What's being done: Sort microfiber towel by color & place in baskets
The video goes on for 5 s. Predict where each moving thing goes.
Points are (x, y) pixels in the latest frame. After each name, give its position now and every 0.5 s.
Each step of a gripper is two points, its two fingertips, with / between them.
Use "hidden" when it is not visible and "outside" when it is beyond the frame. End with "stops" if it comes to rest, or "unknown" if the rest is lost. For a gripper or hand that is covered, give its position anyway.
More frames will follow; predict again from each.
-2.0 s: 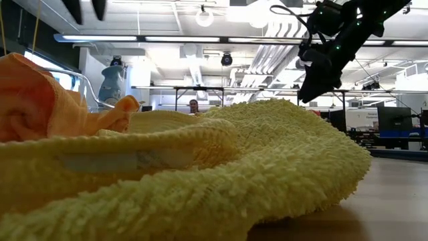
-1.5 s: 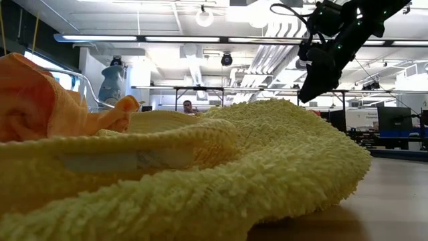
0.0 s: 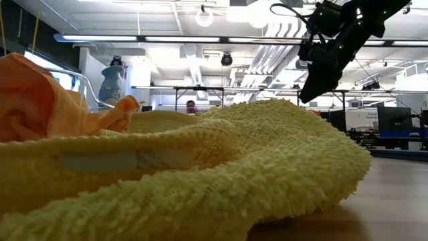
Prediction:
orange microfiber towel: hidden hidden hidden (72, 57) (79, 46) (95, 72) (90, 102) (84, 119) (87, 111) stops
robot's left gripper: outside outside outside outside outside (83, 21)/(83, 21) (86, 102)/(86, 102) (74, 141)/(72, 141) (76, 99)/(73, 96) (104, 97)/(101, 96) (99, 126)/(98, 128)

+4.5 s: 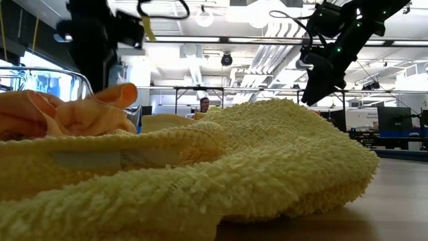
yellow microfiber towel: (186, 169) (186, 169) (186, 169) (186, 169) (186, 169) (183, 172) (175, 178) (167, 184) (248, 109) (261, 80) (257, 82)
robot's left gripper: (104, 97)/(101, 96) (99, 126)/(98, 128) (113, 83)/(115, 80) (112, 75)/(116, 70) (108, 68)/(105, 65) (91, 49)/(86, 41) (88, 48)/(82, 39) (82, 44)/(75, 34) (89, 44)/(83, 36) (113, 47)/(112, 41) (142, 51)/(147, 45)
robot's right gripper: (303, 102)/(308, 105) (304, 102)/(308, 105) (303, 102)/(308, 105) (296, 93)/(299, 99) (284, 61)/(287, 69) (267, 66)/(270, 76) (295, 70)/(277, 90) (255, 190)/(244, 181) (286, 93)/(286, 93) (269, 63)/(269, 63) (264, 74)/(264, 74)

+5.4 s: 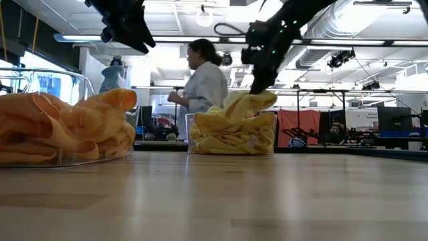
yellow microfiber towel: (246, 105) (239, 115) (237, 124) (237, 119) stops
yellow microfiber towel: hidden hidden hidden hidden hidden hidden hidden hidden hidden (353, 71) (273, 74)
orange microfiber towel: hidden hidden hidden hidden hidden hidden hidden hidden hidden (410, 152) (397, 146)
robot's left gripper: (148, 52)/(154, 47) (151, 51)/(157, 46) (150, 52)/(157, 46) (150, 52)/(156, 46) (151, 51)/(156, 47) (146, 55)/(148, 51) (147, 55)/(148, 50) (147, 55)/(148, 50) (147, 55)/(148, 50) (148, 53)/(150, 48) (156, 47)/(158, 43)
robot's right gripper: (251, 98)/(251, 98) (238, 110)/(238, 110) (238, 139)/(239, 139) (243, 112)/(246, 114) (267, 85)/(273, 88) (339, 74)/(349, 79) outside outside outside outside outside

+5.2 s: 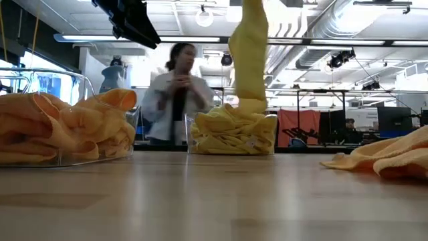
yellow microfiber towel: (249, 60) (239, 84) (237, 85) (240, 91) (240, 107) (237, 115) stops
robot's left gripper: (156, 47)/(160, 43) (155, 51)/(159, 47) (152, 54)/(158, 51) (151, 56)/(156, 53) (148, 58)/(154, 56) (148, 58)/(154, 56) (148, 59)/(153, 56) (141, 63)/(147, 61) (141, 65)/(146, 62) (153, 51)/(156, 44) (184, 39)/(189, 27)
robot's right gripper: outside (236, 30)/(236, 30) (246, 32)/(246, 32) (235, 45)/(235, 45) (228, 87)/(228, 87) (227, 142)/(227, 142) (225, 130)/(229, 131) (238, 98)/(243, 101) (302, 87)/(310, 92) (393, 117)/(405, 121) outside

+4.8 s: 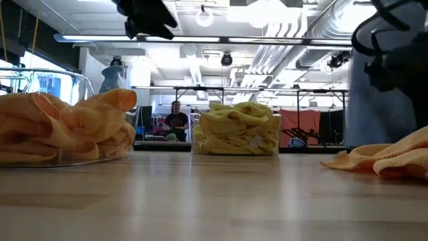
orange microfiber towel: (88, 114) (88, 114) (88, 114) (88, 114) (88, 114) (88, 114) (88, 115) (88, 116) (87, 120) (87, 125) (87, 124)
orange microfiber towel: (391, 155) (383, 149) (354, 84) (337, 88) (323, 92) (232, 59) (139, 41) (74, 56) (60, 88) (58, 106) (62, 100)
robot's left gripper: (172, 38)/(174, 28) (213, 19)/(220, 1) outside outside outside outside outside outside (83, 77)/(83, 77) (66, 122)/(65, 121) (76, 93)/(72, 84)
robot's right gripper: (427, 147)/outside (391, 126)/(391, 126) outside outside outside (332, 26)/(330, 31) (360, 66)/(358, 74) (348, 63)/(348, 72) (324, 64)/(328, 73) (317, 68)/(322, 76) (316, 70)/(321, 77)

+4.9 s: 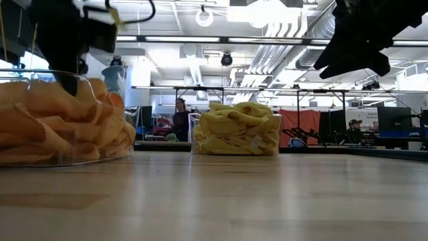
robot's left gripper: (75, 104)/(73, 98) (70, 78)/(66, 71) (120, 33)/(120, 33) (118, 41)/(118, 41) (109, 50)/(109, 50) (106, 53)/(106, 53) stops
robot's right gripper: (316, 69)/(321, 77) (317, 71)/(322, 78) (316, 72)/(321, 79) (311, 76)/(317, 83) (311, 78)/(316, 83) (321, 87)/(323, 89) (336, 124)/(336, 124) (335, 109)/(335, 109) (346, 52)/(346, 52) (337, 53)/(337, 53) (338, 59)/(338, 59)

